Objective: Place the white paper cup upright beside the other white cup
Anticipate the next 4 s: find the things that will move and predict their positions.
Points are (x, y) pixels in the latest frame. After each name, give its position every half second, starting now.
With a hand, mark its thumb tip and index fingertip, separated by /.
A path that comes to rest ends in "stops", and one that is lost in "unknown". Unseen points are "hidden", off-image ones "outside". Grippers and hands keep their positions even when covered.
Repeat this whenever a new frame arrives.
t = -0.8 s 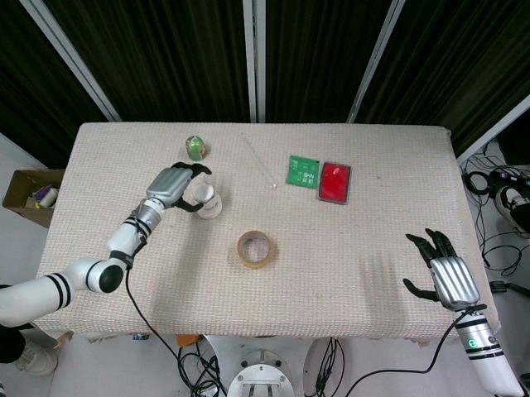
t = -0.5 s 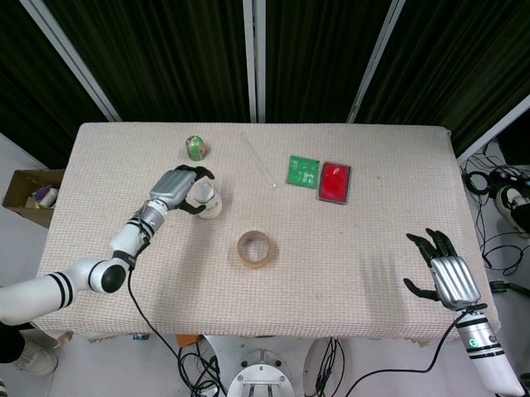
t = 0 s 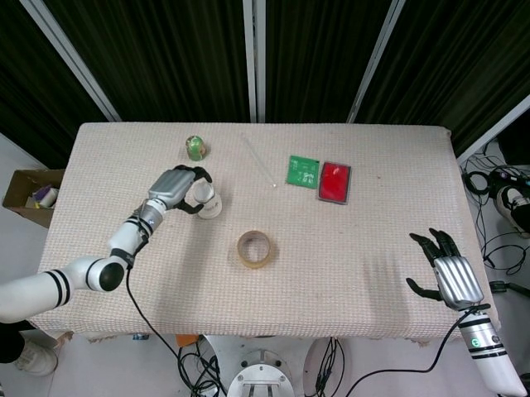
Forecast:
white paper cup: (207, 200) (207, 200) (206, 197) (201, 205) (200, 219) (202, 224) stops
left robot hand: (203, 205)/(211, 181) (201, 203)/(209, 182) (201, 200)/(209, 178) (195, 216)/(206, 192) (194, 228)/(206, 206) (197, 232)/(209, 211) (200, 234)/(210, 212) (148, 223)/(151, 192) (107, 213)/(104, 177)
right robot hand: (407, 280)/(411, 234) (409, 279)/(412, 234) (409, 279)/(412, 234) (407, 280)/(411, 235) (413, 282)/(417, 237) (414, 283)/(418, 237) (416, 283)/(420, 237) (421, 281)/(425, 235) (425, 279)/(429, 232)

